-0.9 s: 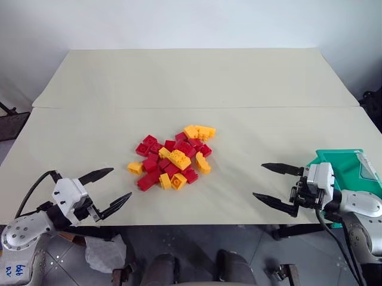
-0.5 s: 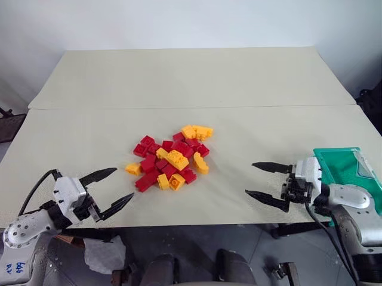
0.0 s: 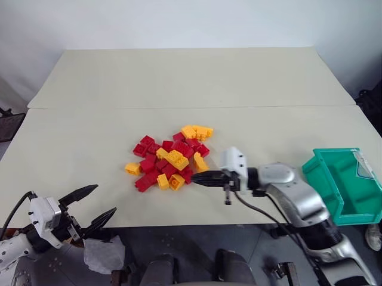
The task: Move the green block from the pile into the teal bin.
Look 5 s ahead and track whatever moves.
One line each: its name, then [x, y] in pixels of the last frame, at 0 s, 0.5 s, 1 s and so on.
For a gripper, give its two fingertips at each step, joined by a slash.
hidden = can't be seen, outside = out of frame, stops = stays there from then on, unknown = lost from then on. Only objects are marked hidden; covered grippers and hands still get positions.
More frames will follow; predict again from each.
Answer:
green block: hidden hidden hidden [172, 140] [175, 137] [178, 134] [178, 136] [178, 139] [178, 143] [180, 142] [175, 142]
long yellow block: [177, 160] [171, 157] [166, 154] [163, 152] [163, 152] [163, 152] [162, 152] [161, 152] [160, 153] [163, 152] [158, 152]
curved yellow block: [200, 163] [197, 164] [195, 165] [194, 166] [194, 165] [194, 165] [193, 164] [192, 164] [191, 164] [194, 164] [189, 164]
long red block: [183, 149] [182, 146] [182, 142] [182, 138] [187, 138] [192, 138] [192, 138] [191, 138] [190, 138] [194, 137] [189, 136]
left gripper: [98, 185]/[117, 207] [104, 182]/[122, 204] [109, 179]/[128, 200] [115, 175]/[134, 196] [114, 171]/[133, 192] [112, 167]/[133, 188] [113, 165]/[134, 185] [114, 163]/[135, 184] [115, 161]/[135, 182] [129, 149]/[149, 173] [136, 150]/[154, 174]
right gripper: [192, 176]/[191, 179] [185, 166]/[184, 170] [179, 157]/[178, 160] [168, 144]/[167, 147] [173, 134]/[168, 145] [178, 124]/[169, 142] [179, 126]/[171, 144] [177, 129]/[172, 145] [175, 133]/[173, 147] [188, 114]/[185, 125] [195, 126]/[190, 143]

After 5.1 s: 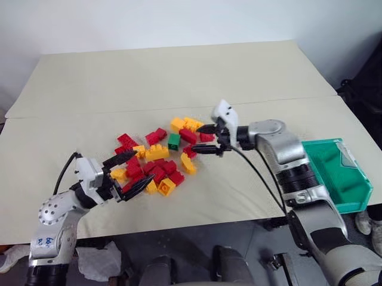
green block: [174, 142] [177, 141] [177, 142] [175, 141] [174, 142] [173, 143] [210, 131] [271, 111] [368, 155] [343, 181] hidden
long yellow block: [157, 153] [161, 151] [159, 151] [157, 152] [157, 152] [156, 153] [159, 152] [164, 150] [165, 150] [167, 150] [169, 150]
curved yellow block: [188, 164] [192, 164] [190, 164] [190, 164] [189, 164] [192, 166] [196, 165] [200, 165] [201, 164] stops
long red block: [188, 136] [192, 136] [190, 137] [190, 138] [189, 138] hidden hidden [199, 136] [200, 136] stops
left gripper: [137, 151]/[155, 175] [118, 163]/[138, 183] [118, 162]/[138, 182] [121, 161]/[141, 182] [125, 160]/[144, 182] [125, 160]/[144, 182] [143, 156]/[160, 181] [175, 150]/[186, 180] [194, 153]/[201, 185] [192, 154]/[199, 185] [140, 157]/[155, 181]
right gripper: [196, 130]/[191, 149] [177, 130]/[169, 150] [175, 132]/[169, 145] [175, 132]/[171, 147] [175, 133]/[169, 154] [176, 134]/[170, 154] [212, 124]/[203, 139] [274, 104]/[260, 117] [375, 150]/[352, 160] [372, 157]/[343, 169] [276, 141]/[264, 169]

